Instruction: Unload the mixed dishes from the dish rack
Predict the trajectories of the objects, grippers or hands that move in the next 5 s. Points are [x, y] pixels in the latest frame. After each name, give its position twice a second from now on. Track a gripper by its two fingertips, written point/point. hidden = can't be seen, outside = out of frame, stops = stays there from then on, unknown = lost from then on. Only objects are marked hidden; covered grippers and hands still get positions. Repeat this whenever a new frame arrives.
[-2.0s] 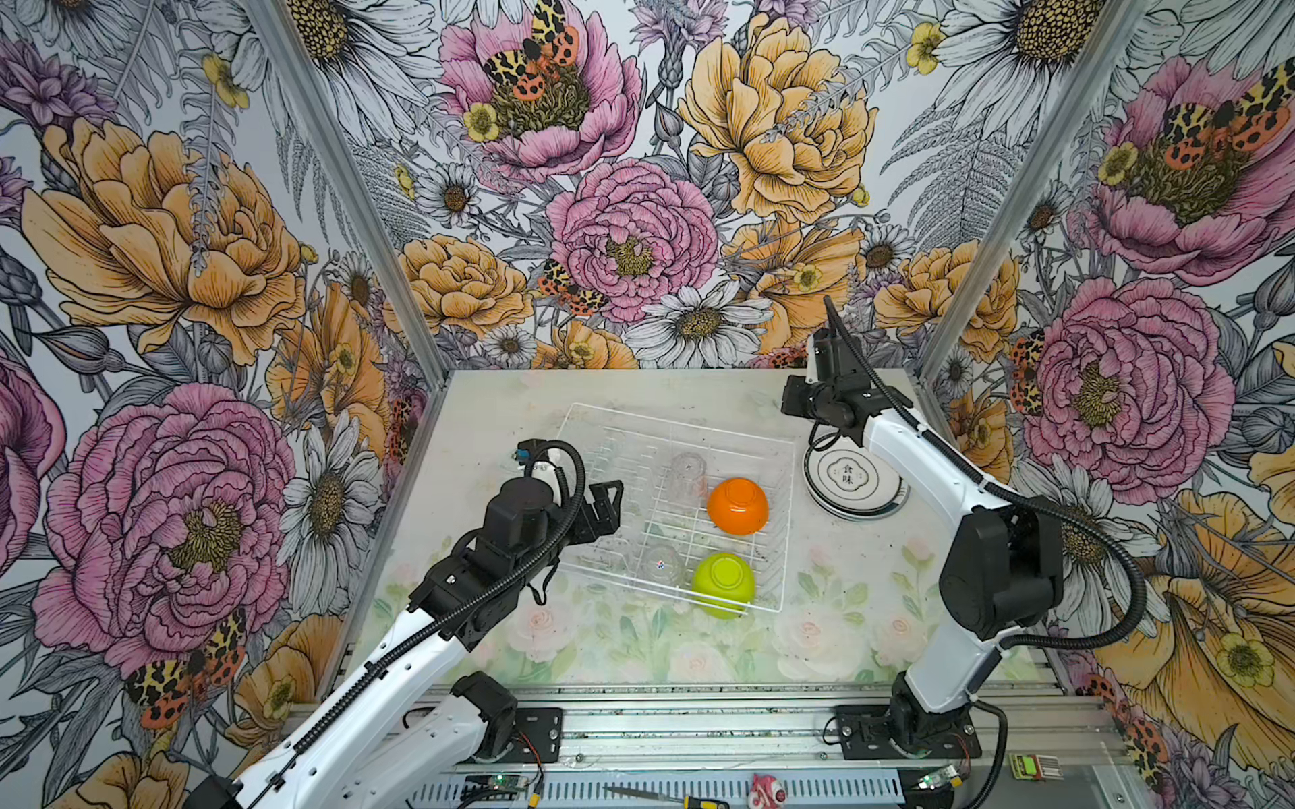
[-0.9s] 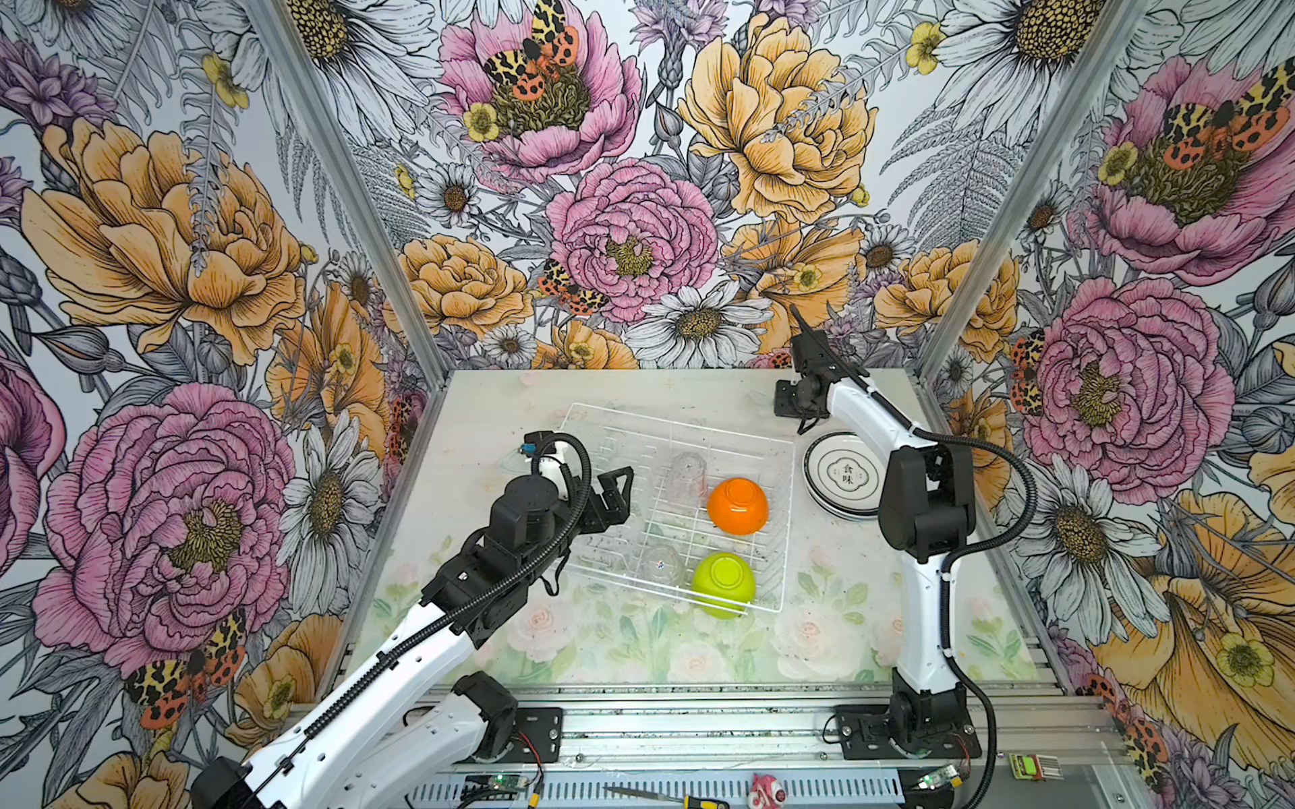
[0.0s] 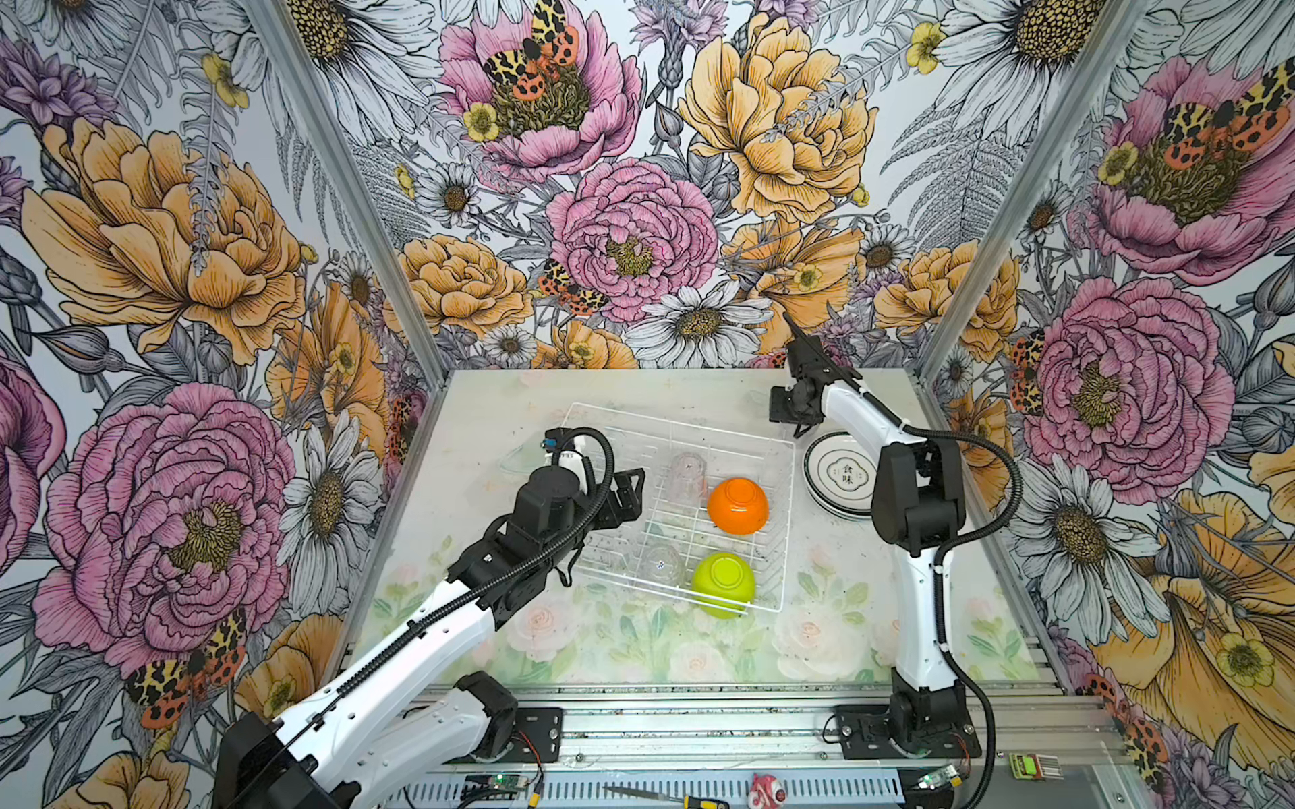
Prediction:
pinkish clear plastic cup: [686, 479] [686, 479] [686, 479] [686, 479] hidden hidden hidden hidden [715, 451] [728, 428] [737, 432]
robot's left gripper: [593, 480]/[643, 473] [622, 454]/[673, 452] [652, 453]/[701, 454] [656, 456]/[705, 460] [667, 469]/[714, 478] [671, 471]/[714, 481] [670, 471]/[705, 479] [659, 449]/[698, 453] [682, 433]/[720, 431] [700, 429]/[732, 423] [725, 432]/[754, 426]
robot's right gripper: [772, 411]/[794, 413] [787, 383]/[815, 388] [799, 456]/[833, 461] [801, 487]/[832, 494] [805, 502]/[833, 510] [806, 506]/[834, 514] [805, 510]/[834, 518] [804, 514]/[832, 523] [799, 514]/[825, 522] [785, 486]/[807, 489] [766, 469]/[787, 468]

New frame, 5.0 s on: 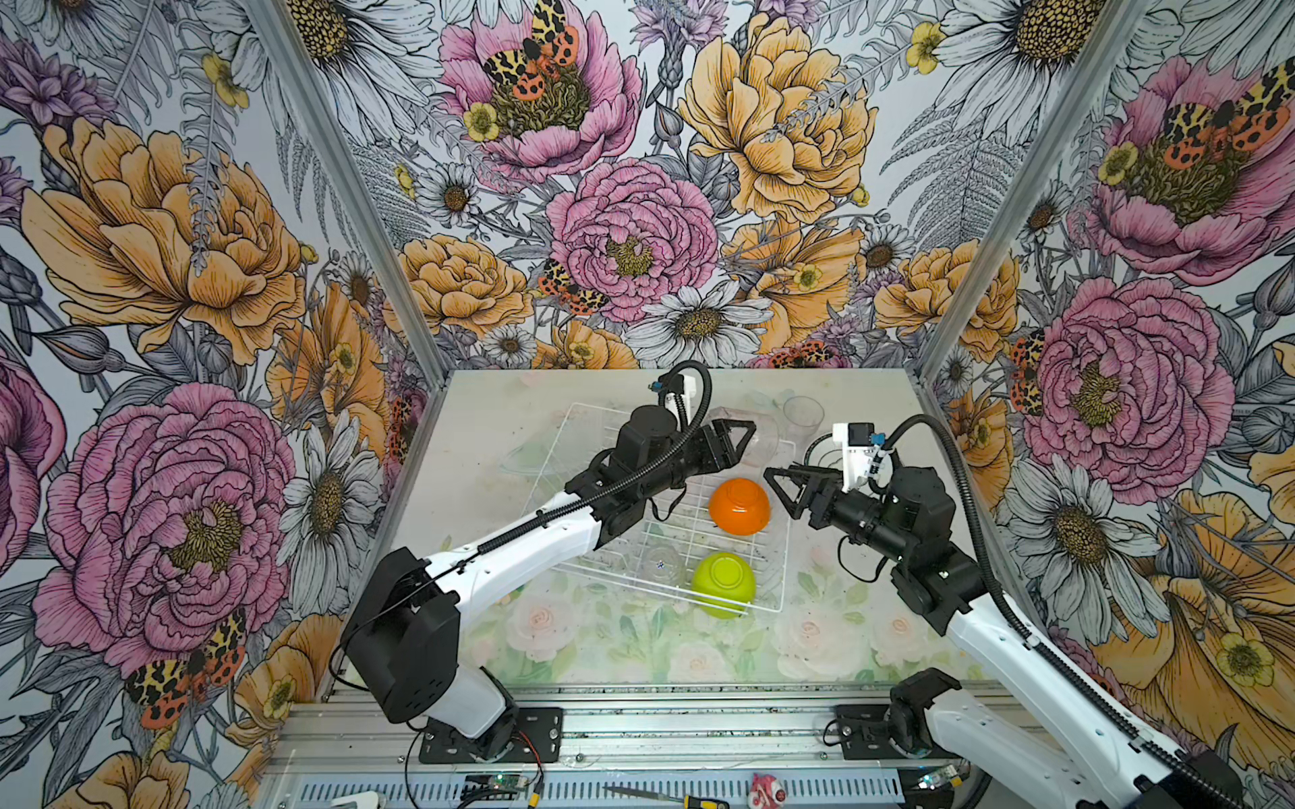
pinkish clear plastic cup: [736, 433] [749, 427] [762, 428] [771, 422] [784, 431] [790, 431] [806, 436] [828, 445] [813, 463] [795, 456] [783, 453]
robot's left gripper: [724, 433]/[753, 427] [745, 429]/[770, 421] [760, 435]/[783, 427] [773, 424]/[793, 413] [776, 437]/[804, 425] [774, 439]/[803, 427] [762, 432]/[793, 423] [736, 424]/[775, 420] [719, 423]/[761, 420] [716, 424]/[759, 421] [707, 427]/[750, 424]
robot's right gripper: [766, 471]/[788, 470] [763, 458]/[780, 455] [763, 448]/[777, 446] [776, 441]/[783, 440] [790, 436]/[792, 436] [792, 439]/[794, 439] [801, 445]/[803, 445] [829, 441]/[832, 442] [806, 453]/[808, 454] [791, 446]/[794, 447] [771, 441]/[774, 441]

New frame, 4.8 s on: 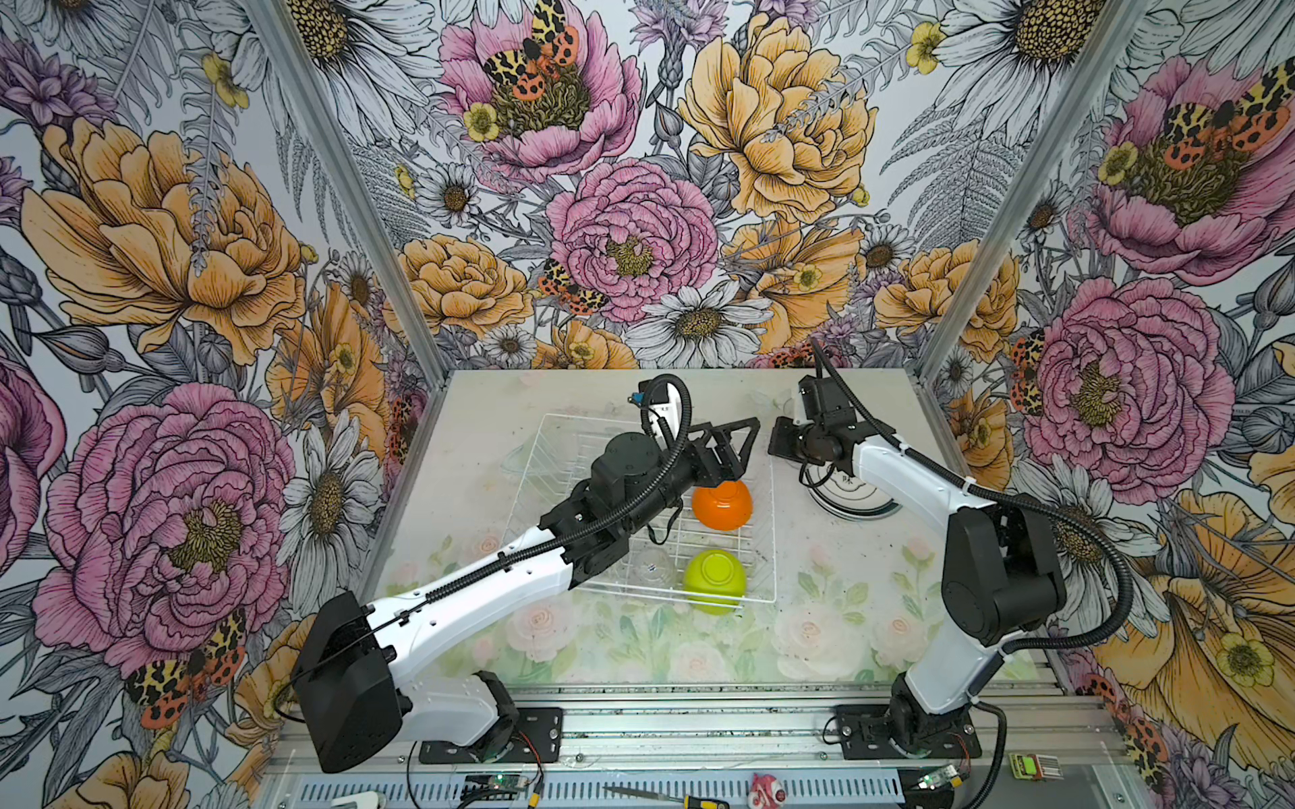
robot's left gripper: [713, 425]/[757, 423] [697, 425]/[740, 421] [697, 425]/[740, 421] [697, 425]/[740, 420] [694, 424]/[737, 419] [686, 424]/[728, 419] [668, 440]/[715, 438] [624, 471]/[677, 472] [610, 499]/[665, 502] [618, 518]/[672, 525] [631, 519]/[685, 528]
robot's right gripper: [772, 441]/[775, 442] [776, 441]/[779, 442] [790, 437]/[793, 438] [780, 455]/[783, 455] [772, 458]/[785, 460] [774, 446]/[792, 449] [788, 453]/[813, 458] [779, 483]/[819, 492] [776, 486]/[813, 498] stops

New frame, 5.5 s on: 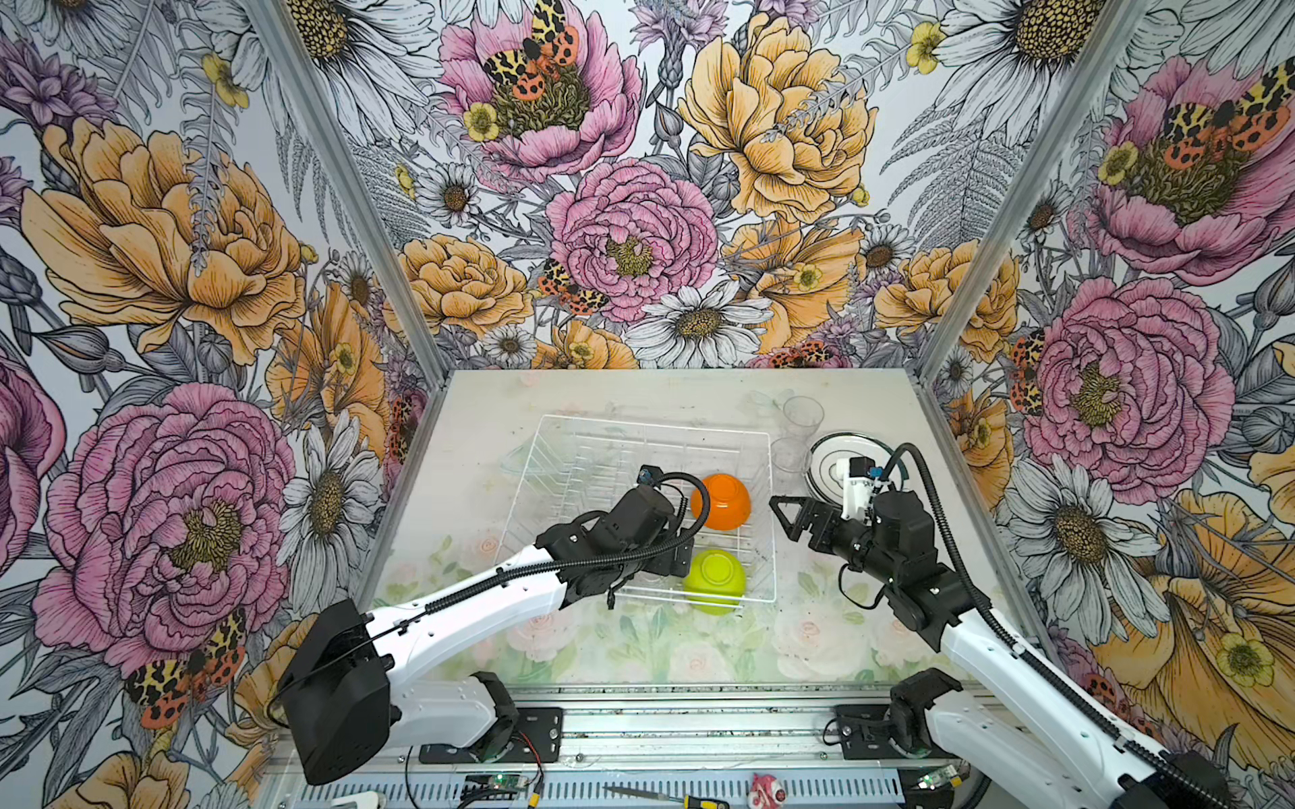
clear plastic cup: [647, 572] hidden hidden hidden hidden [619, 526] [629, 507] [639, 483] [647, 467] [654, 465] [661, 462]
robot's left gripper: [639, 532]/[692, 544] [637, 547]/[691, 562] [629, 551]/[679, 565] [627, 550]/[673, 561] [631, 553]/[671, 564] [598, 517]/[637, 521] [604, 502]/[637, 500] [618, 481]/[647, 474] [634, 470]/[659, 460] [637, 462]/[662, 451] [640, 455]/[664, 444]
robot's right gripper: [771, 501]/[805, 511] [773, 505]/[806, 514] [774, 504]/[807, 513] [771, 506]/[805, 516] [771, 505]/[805, 516] [769, 505]/[803, 515] [734, 519]/[765, 519] [684, 513]/[714, 504] [671, 497]/[690, 488] [666, 489]/[676, 485] [670, 480]/[680, 478]

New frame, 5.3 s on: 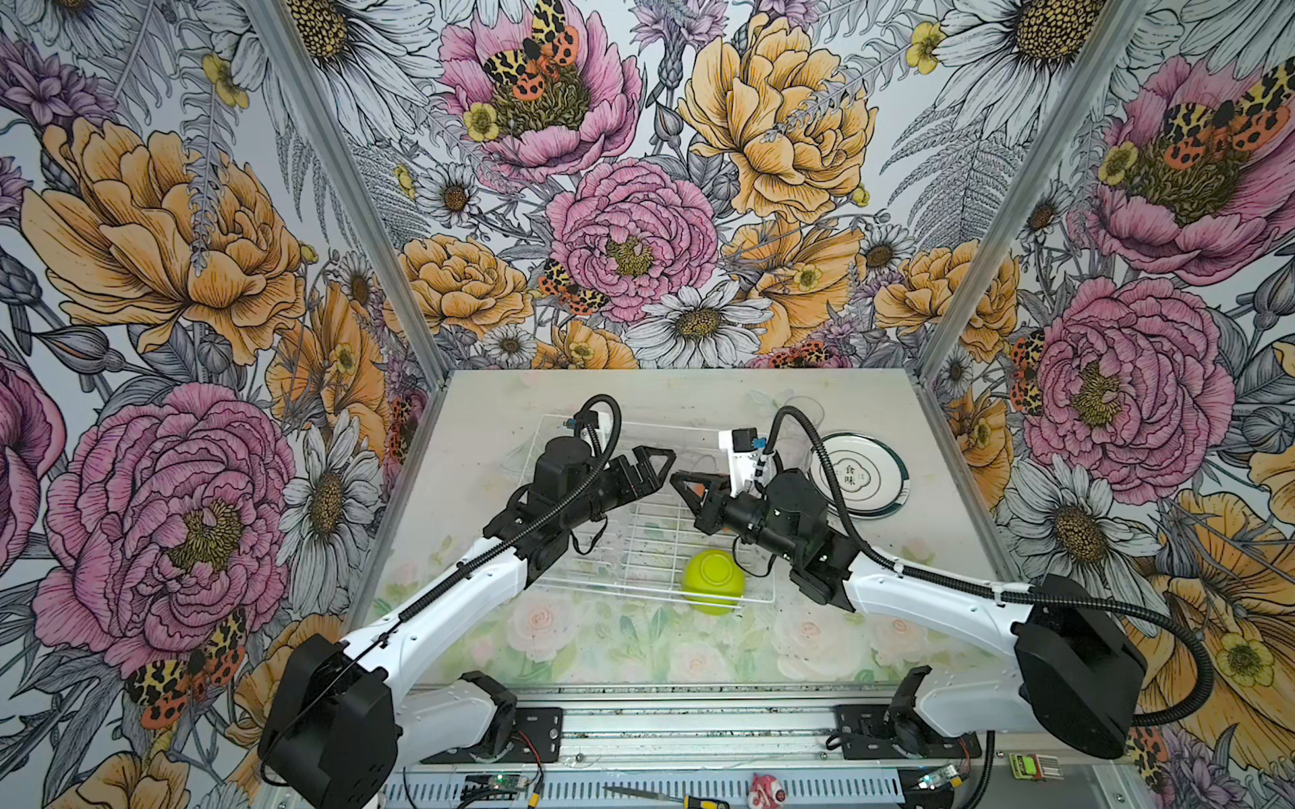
clear plastic cup: [666, 461] [728, 459] [800, 468] [808, 491] [785, 515] [784, 512] stops
robot's left gripper: [637, 471]/[673, 455] [629, 474]/[666, 459] [609, 484]/[650, 473] [616, 503]/[659, 494] [612, 506]/[656, 497] [612, 506]/[656, 498] [614, 510]/[658, 502] [631, 524]/[677, 520] [647, 544]/[689, 541] [661, 567]/[705, 563] [673, 575]/[716, 570]
robot's right gripper: [675, 476]/[676, 475] [707, 473]/[709, 473] [812, 489]/[814, 490] [789, 521]/[791, 521] [771, 511]/[774, 511] [767, 508]/[785, 509] [766, 485]/[804, 489] [777, 505]/[822, 508] [765, 524]/[798, 524] stops

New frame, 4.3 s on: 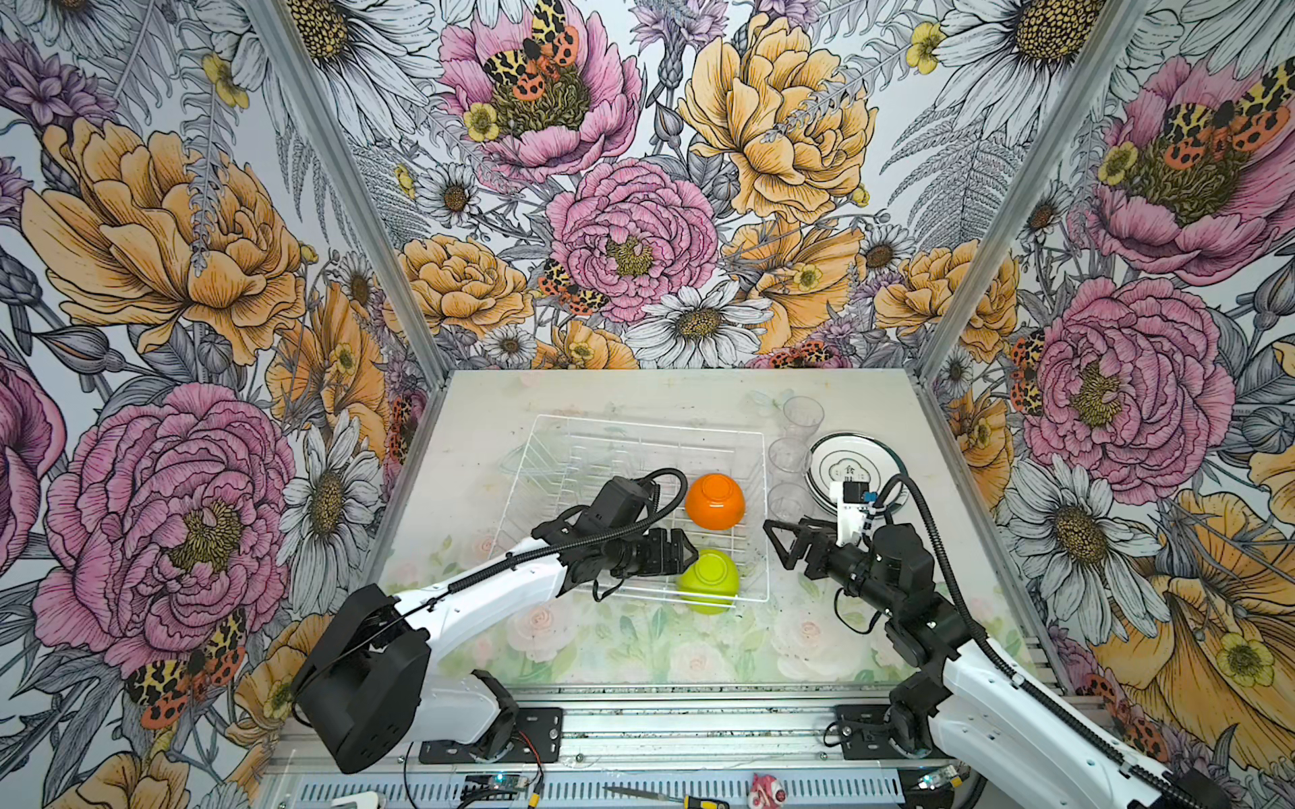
lime green bowl: [708, 580] [708, 580] [711, 579] [715, 577] [719, 575] [724, 572] [729, 570] [723, 565] [724, 549] [760, 528] [792, 530]
robot's left gripper: [657, 561]/[697, 557] [667, 577]/[710, 573] [682, 580]/[722, 573] [686, 579]/[724, 567] [694, 563]/[726, 546] [707, 564]/[736, 550] [726, 559]/[739, 552] [738, 553]/[742, 550] [740, 540]/[743, 539] [785, 520]/[789, 521] [818, 530]/[822, 531]
robot's right gripper: [765, 524]/[798, 523] [771, 525]/[803, 524] [770, 527]/[803, 527] [770, 528]/[803, 529] [770, 527]/[804, 528] [771, 526]/[806, 528] [774, 526]/[809, 528] [776, 526]/[811, 529] [777, 528]/[813, 529] [844, 510]/[874, 510] [876, 499]/[913, 496]

